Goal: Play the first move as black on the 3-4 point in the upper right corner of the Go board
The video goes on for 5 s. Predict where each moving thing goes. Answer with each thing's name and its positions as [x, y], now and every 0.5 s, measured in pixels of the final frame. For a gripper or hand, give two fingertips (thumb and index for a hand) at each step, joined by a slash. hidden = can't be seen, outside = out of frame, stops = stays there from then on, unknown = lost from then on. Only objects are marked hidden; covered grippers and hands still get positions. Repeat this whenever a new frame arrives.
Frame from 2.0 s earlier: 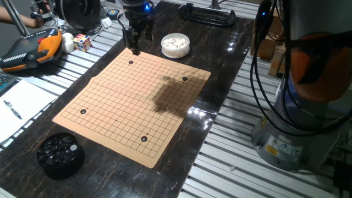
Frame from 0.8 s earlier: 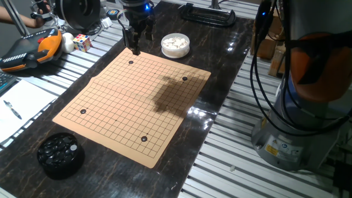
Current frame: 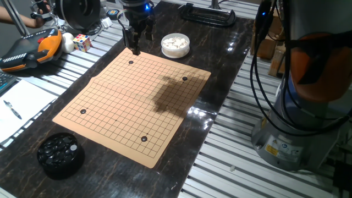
gripper: [137, 54]/[150, 40] [139, 54]/[148, 42] [143, 52]/[146, 46] [145, 49]/[145, 49] [145, 49]/[145, 49] [145, 49]/[145, 49] [144, 50]/[144, 50] [144, 50]/[144, 50] [144, 50]/[144, 50] [128, 50]/[128, 50] [116, 56]/[116, 56]

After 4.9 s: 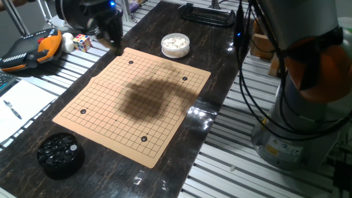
gripper: [118, 55]/[118, 54] [109, 66]/[109, 66] [99, 78]/[99, 78] [89, 94]/[90, 94] [82, 103]/[82, 103] [84, 99]/[84, 99] [84, 99]/[84, 99] [75, 114]/[75, 113] [64, 135]/[64, 135] [60, 144]/[63, 143] [57, 149]/[67, 145]

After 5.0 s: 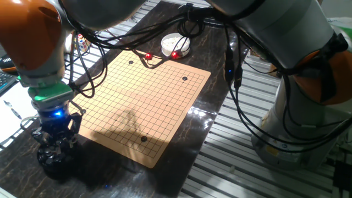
black Go stone: [58, 157] [58, 157] [58, 157] [58, 157] [58, 157] [58, 157] [58, 157] [59, 158] [60, 156] [61, 149] [64, 139]
gripper: [57, 149]/[67, 145] [56, 146]/[66, 141] [54, 147]/[68, 139] [51, 153]/[65, 146] [50, 158]/[64, 151] [50, 159]/[64, 152] [53, 159]/[62, 154] [55, 158]/[60, 155] [56, 154]/[57, 154] [57, 148]/[57, 147] [61, 139]/[61, 138]

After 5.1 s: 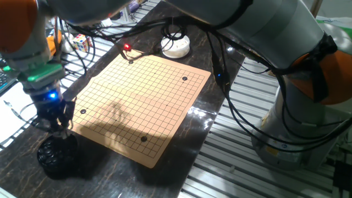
black Go stone: [65, 136] [81, 123] [94, 115] [94, 115] [96, 113] [113, 105] [126, 102] [128, 101] [128, 102] [131, 106] [140, 116]
gripper: [63, 135]/[63, 135] [79, 122]/[79, 122] [93, 113]/[93, 113] [93, 113]/[93, 113] [94, 112]/[95, 112] [115, 104]/[115, 104] [129, 98]/[129, 98] [127, 100]/[127, 100] [127, 100]/[127, 100] [132, 106]/[132, 106] [139, 115]/[140, 115]

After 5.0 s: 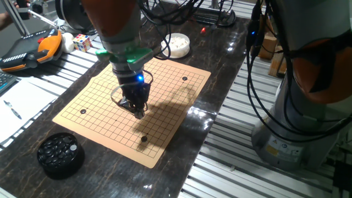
black Go stone: [140, 116] [141, 120] [143, 122] [146, 124] [148, 126] [149, 128] stops
human hand: [17, 6]/[29, 3] [18, 8]/[30, 4] [20, 9]/[32, 6] [21, 10]/[34, 7] [23, 11]/[35, 8] stops
gripper: [139, 115]/[140, 115] [141, 120]/[141, 120] [142, 122]/[143, 122] [145, 124]/[145, 124] [147, 126]/[147, 126] [149, 127]/[149, 127] [149, 127]/[149, 127] stops

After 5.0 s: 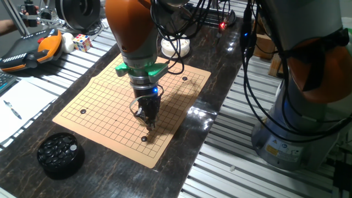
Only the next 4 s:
human hand: [25, 12]/[37, 9] [25, 12]/[37, 9] [25, 12]/[37, 9] [25, 12]/[37, 9] [25, 12]/[37, 9] [24, 11]/[36, 7] [20, 8]/[32, 3] [16, 4]/[27, 1] [14, 3]/[25, 1]
gripper: [150, 128]/[151, 126] [150, 128]/[152, 125] [150, 128]/[152, 126] [150, 128]/[152, 126] [150, 128]/[152, 125] [150, 127]/[152, 124] [147, 119]/[149, 116] [138, 107]/[139, 107] [134, 91]/[134, 91]

